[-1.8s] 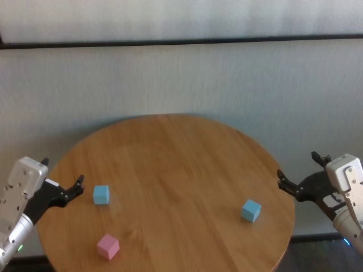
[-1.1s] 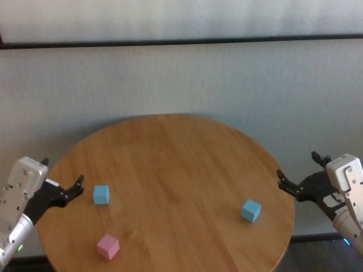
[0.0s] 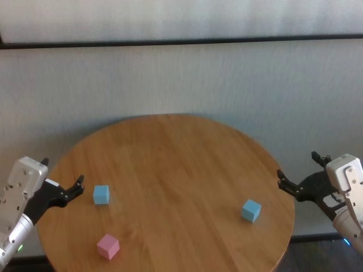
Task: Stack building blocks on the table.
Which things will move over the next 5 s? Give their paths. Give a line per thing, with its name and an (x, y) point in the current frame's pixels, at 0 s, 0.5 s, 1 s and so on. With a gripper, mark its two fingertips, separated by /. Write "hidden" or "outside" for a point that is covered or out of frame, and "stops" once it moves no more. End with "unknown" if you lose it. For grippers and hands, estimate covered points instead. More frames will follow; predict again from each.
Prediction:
robot's left gripper: (47, 155)/(80, 172) (47, 155)/(80, 172) (47, 155)/(80, 172) (47, 156)/(79, 172) (45, 169)/(77, 185) (52, 184)/(82, 201) (73, 195)/(99, 217) (88, 210)/(109, 236) (91, 216)/(111, 241) (93, 215)/(115, 236) (96, 214)/(119, 236)

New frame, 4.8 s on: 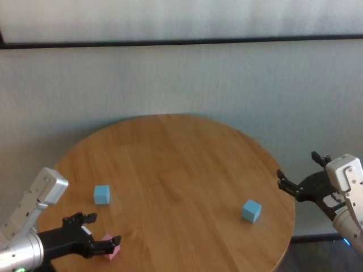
robot's left gripper: (96, 214)/(118, 235) (95, 216)/(118, 236) (92, 217)/(115, 236) (92, 216)/(116, 235) (96, 218)/(120, 237) (99, 222)/(123, 242) (99, 223)/(123, 242) (96, 224)/(121, 243) (94, 227)/(119, 245) (94, 228)/(118, 245) (98, 230)/(116, 243)

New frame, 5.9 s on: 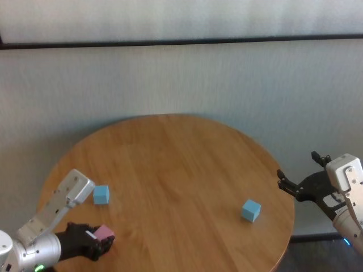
pink cube: (104, 236) (125, 217) (142, 208) (154, 213) (165, 219) (165, 220) stops
robot's left gripper: (105, 226)/(114, 234) (124, 208)/(133, 217) (144, 197)/(152, 206) (159, 203)/(167, 212) (167, 208)/(174, 218) (168, 207)/(175, 217) (167, 206)/(175, 217) (165, 204)/(177, 220) (159, 194)/(175, 217) (133, 153)/(158, 172) (81, 124)/(112, 136)

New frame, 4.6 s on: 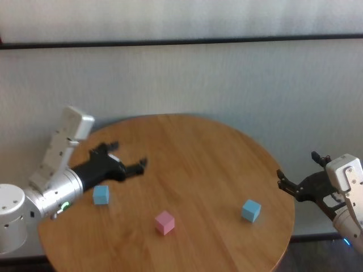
robot's left gripper: (124, 144)/(150, 162) (74, 122)/(106, 135) (62, 120)/(95, 134) (65, 121)/(98, 135) stops
robot's right gripper: (279, 171)/(311, 155) (279, 171)/(311, 155) (274, 179)/(304, 162) (264, 201)/(291, 184) (254, 209)/(279, 193) (246, 212)/(270, 195) (243, 216)/(265, 197) (239, 217)/(261, 199) (238, 218)/(259, 200) (238, 218)/(258, 201) (241, 215)/(255, 203)

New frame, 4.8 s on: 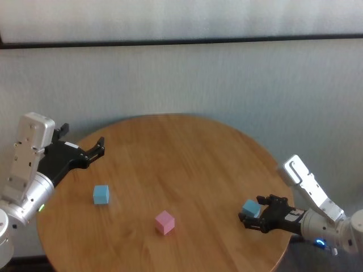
light blue cube: (251, 210) (251, 210) (239, 203) (189, 203) (174, 212) (171, 216) (168, 217) (166, 217) (163, 214) stops
robot's right gripper: (240, 216)/(257, 202) (241, 213)/(253, 204) (227, 207)/(235, 199) (188, 209)/(196, 200) (167, 218)/(175, 208) (163, 221)/(171, 212) (160, 223)/(168, 214) (157, 222)/(165, 213) (155, 219)/(163, 210) (154, 216)/(163, 207) (155, 216)/(163, 208)

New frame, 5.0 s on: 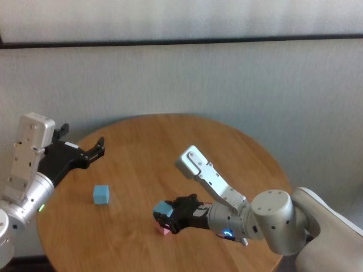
robot's left gripper: (67, 122)/(100, 135) (67, 122)/(100, 135) (67, 122)/(100, 135) (67, 122)/(100, 135) (67, 122)/(100, 135) (67, 123)/(100, 136) (77, 135)/(109, 146) (91, 153)/(123, 163) (88, 162)/(119, 170) (84, 170)/(115, 176) (83, 174)/(115, 180)
robot's right gripper: (155, 216)/(163, 208) (154, 217)/(163, 207) (150, 218)/(166, 203) (151, 206)/(172, 186) (164, 176)/(189, 156) (185, 156)/(212, 137) (187, 155)/(214, 136) (185, 156)/(212, 137) stops

